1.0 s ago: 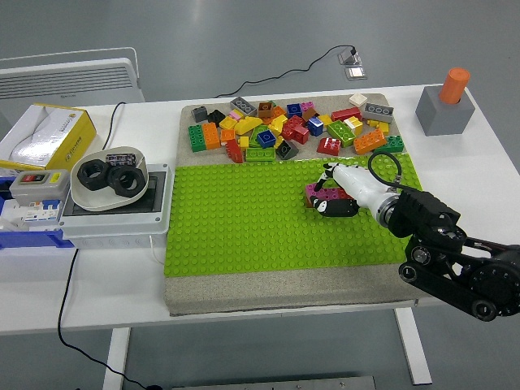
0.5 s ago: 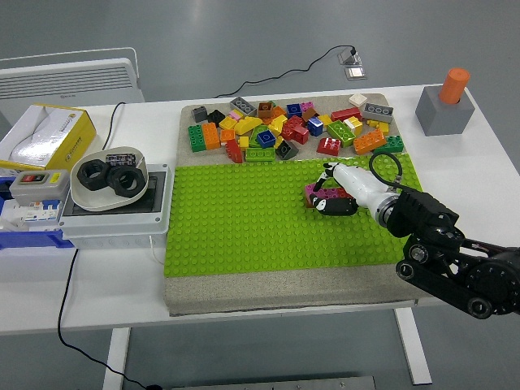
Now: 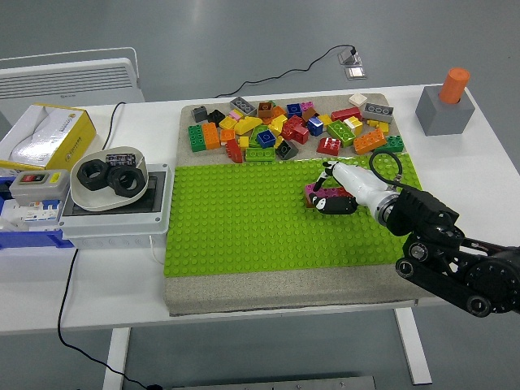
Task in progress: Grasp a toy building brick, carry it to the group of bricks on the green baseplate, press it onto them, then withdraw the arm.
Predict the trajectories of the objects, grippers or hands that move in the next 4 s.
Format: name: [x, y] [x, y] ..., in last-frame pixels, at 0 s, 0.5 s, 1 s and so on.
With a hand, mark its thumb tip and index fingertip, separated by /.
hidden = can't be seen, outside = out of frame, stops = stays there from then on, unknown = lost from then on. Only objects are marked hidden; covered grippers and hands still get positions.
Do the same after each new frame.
white and black robot hand: [311, 195]/[314, 189] [311, 197]/[314, 188] [312, 195]/[313, 186] [316, 197]/[316, 187] [317, 198]/[317, 187] [316, 191]/[315, 181] [334, 161]/[332, 152] [405, 188]/[409, 163] [404, 150]/[407, 135]

